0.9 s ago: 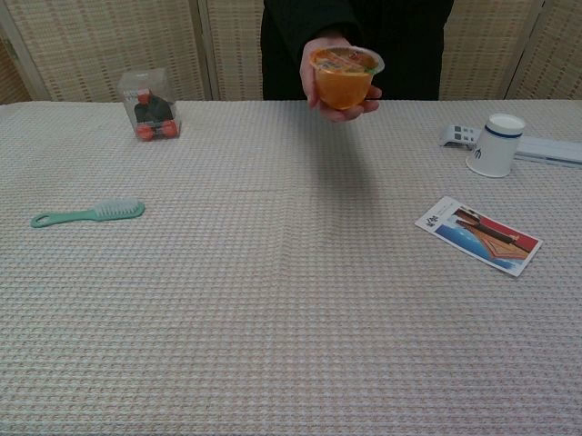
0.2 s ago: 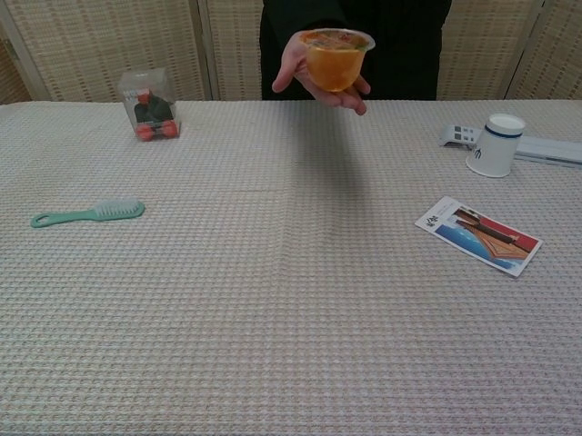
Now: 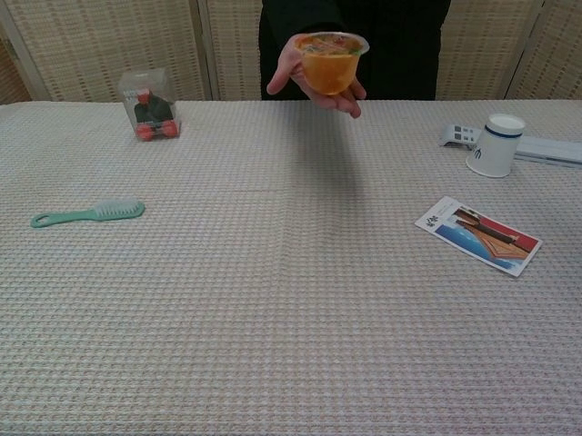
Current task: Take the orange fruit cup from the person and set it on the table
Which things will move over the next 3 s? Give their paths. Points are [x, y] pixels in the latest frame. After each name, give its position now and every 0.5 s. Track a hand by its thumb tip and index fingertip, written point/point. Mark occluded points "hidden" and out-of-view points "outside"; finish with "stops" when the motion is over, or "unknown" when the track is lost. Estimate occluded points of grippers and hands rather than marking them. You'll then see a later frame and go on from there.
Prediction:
orange fruit cup: [330, 62] [334, 61] [335, 62] [352, 67] [432, 94] [451, 142] [444, 173]
robot hand (right): outside [401, 79]/[387, 0] [324, 87]/[290, 15] [324, 75]/[306, 53] [401, 103]/[387, 89] [420, 153]/[410, 141] [429, 170]/[406, 132]

